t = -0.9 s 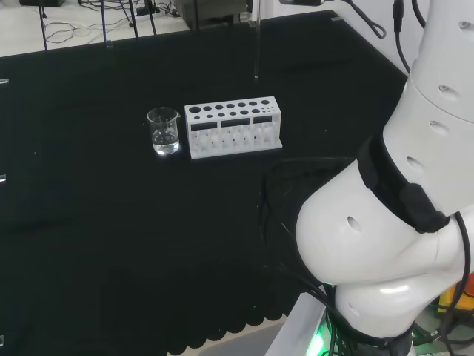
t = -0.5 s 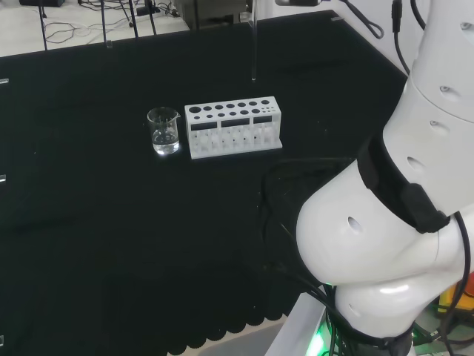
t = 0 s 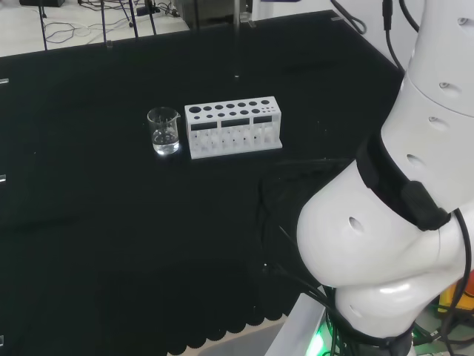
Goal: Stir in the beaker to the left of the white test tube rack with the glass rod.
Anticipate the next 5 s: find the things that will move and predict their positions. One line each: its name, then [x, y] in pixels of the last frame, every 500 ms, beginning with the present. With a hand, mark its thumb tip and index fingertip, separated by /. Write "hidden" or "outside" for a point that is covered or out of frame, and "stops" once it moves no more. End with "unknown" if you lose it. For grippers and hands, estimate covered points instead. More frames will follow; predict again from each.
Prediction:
clear glass rod: [237, 25] [210, 29] [168, 45] [145, 56] [150, 59] [154, 62] [156, 66] [158, 79] [157, 94] [151, 100] [154, 100]
five-fingered robot hand: outside outside outside [140, 18]/[138, 14] [145, 21]/[143, 17] [149, 24]/[147, 20] [151, 27]/[149, 23] [154, 41]/[151, 37] [152, 57]/[150, 52] [147, 65]/[145, 59] [149, 65]/[147, 59]

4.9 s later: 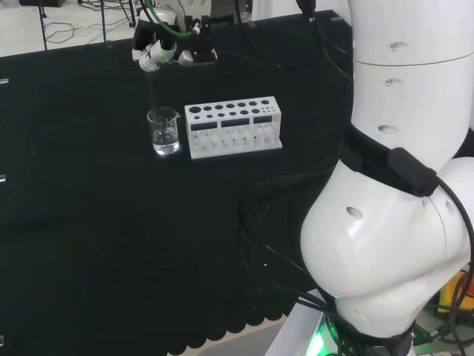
clear glass rod: [153, 100] [158, 101] [160, 102] [160, 99] [161, 98] [167, 101] [166, 101] [165, 100] [160, 102] [155, 98] [161, 96]
five-fingered robot hand: [148, 65]/[146, 59] [154, 65]/[152, 59] [156, 67]/[154, 61] [156, 64]/[154, 58] [157, 62]/[155, 57] [163, 66]/[161, 60] [162, 66]/[160, 60] [162, 65]/[160, 60] [157, 66]/[154, 60] [151, 61]/[149, 56] [156, 60]/[154, 55]

